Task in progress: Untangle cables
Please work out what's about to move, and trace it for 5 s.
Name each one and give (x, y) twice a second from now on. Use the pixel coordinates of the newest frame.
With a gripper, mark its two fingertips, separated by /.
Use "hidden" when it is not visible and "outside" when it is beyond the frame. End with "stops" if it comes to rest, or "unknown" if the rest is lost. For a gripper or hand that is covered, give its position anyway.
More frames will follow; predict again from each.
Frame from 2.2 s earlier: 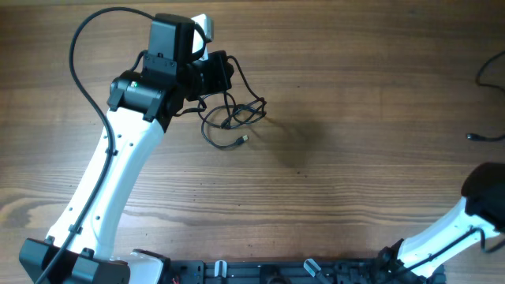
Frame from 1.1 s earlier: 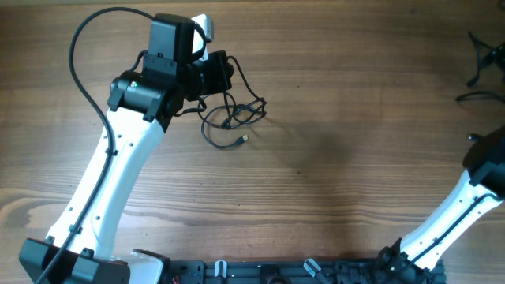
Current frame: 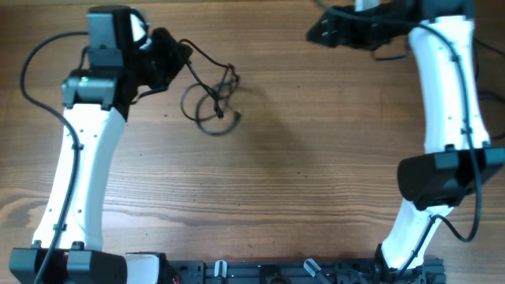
coiled black cable: (219, 102) (209, 95) (212, 96) (222, 90) (261, 75) (299, 60) (342, 57) (368, 66) (331, 64) (365, 55) (400, 46)
long black USB cable: (208, 85) (196, 80) (199, 82) (197, 81) (196, 79) (194, 76) (183, 77) (129, 113) (215, 102) (236, 102) (258, 102)
robot's left gripper: (190, 51)/(190, 50) (196, 48)/(196, 48) (198, 49)/(198, 48) (198, 51)/(199, 50) (172, 85)/(172, 85) (133, 85)/(133, 85) (66, 81)/(66, 81) (40, 93)/(40, 93) (146, 80)/(147, 80) (200, 78)/(200, 78) (223, 78)/(223, 77)
robot's right gripper: (306, 39)/(332, 42) (247, 65)/(273, 65) (223, 75)/(244, 74) (231, 73)/(233, 73) (284, 53)/(285, 53) (377, 50)/(377, 51) (385, 57)/(386, 58) (395, 57)/(395, 57) (356, 48)/(357, 48) outside (454, 10)/(462, 14)

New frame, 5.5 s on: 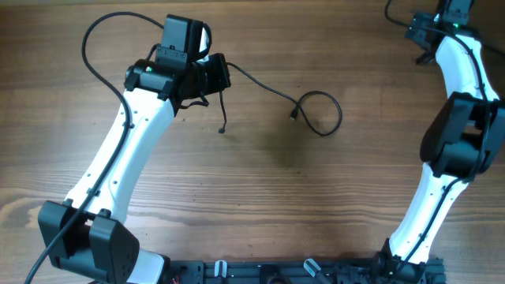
long black USB cable: (280, 102) (280, 114) (280, 119) (280, 119) (281, 113) (301, 96) (404, 103) (473, 134) (494, 166) (485, 164) (482, 156)
robot's left gripper: (225, 75)/(225, 75) (209, 79)/(240, 70) (200, 79)/(237, 68) (151, 87)/(182, 65) (151, 88)/(182, 65) (151, 88)/(182, 65) (152, 88)/(183, 65) (152, 89)/(183, 66) stops
robot's right gripper: (417, 26)/(453, 37) (376, 14)/(402, 29) (314, 70)/(340, 71) (278, 107)/(295, 101) (279, 110)/(279, 110) (298, 73)/(298, 73) (428, 37)/(429, 37) outside outside outside outside

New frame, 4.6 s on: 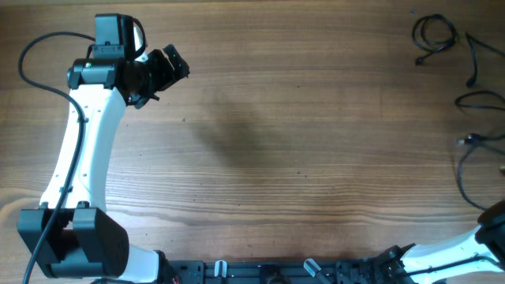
long black USB cable: (483, 164) (482, 154) stops
robot's right gripper: outside (502, 76)/outside (432, 35)/(472, 49) (396, 66)/(438, 70) (391, 74)/(430, 82) (387, 77)/(429, 76) (367, 101)/(416, 84) (358, 132)/(405, 114) (351, 146)/(398, 128) (343, 154)/(386, 136) (340, 157)/(381, 141)

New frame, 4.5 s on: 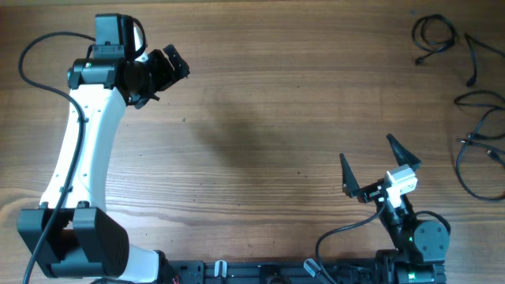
robot's left gripper: (156, 89)/(187, 67) (156, 89)/(187, 67) (156, 89)/(187, 67) (156, 89)/(187, 67) (154, 87)/(186, 65) (136, 75)/(171, 53) (129, 83)/(166, 65) (126, 106)/(169, 104) (129, 140)/(172, 141) (133, 150)/(174, 149) (134, 151)/(174, 150)

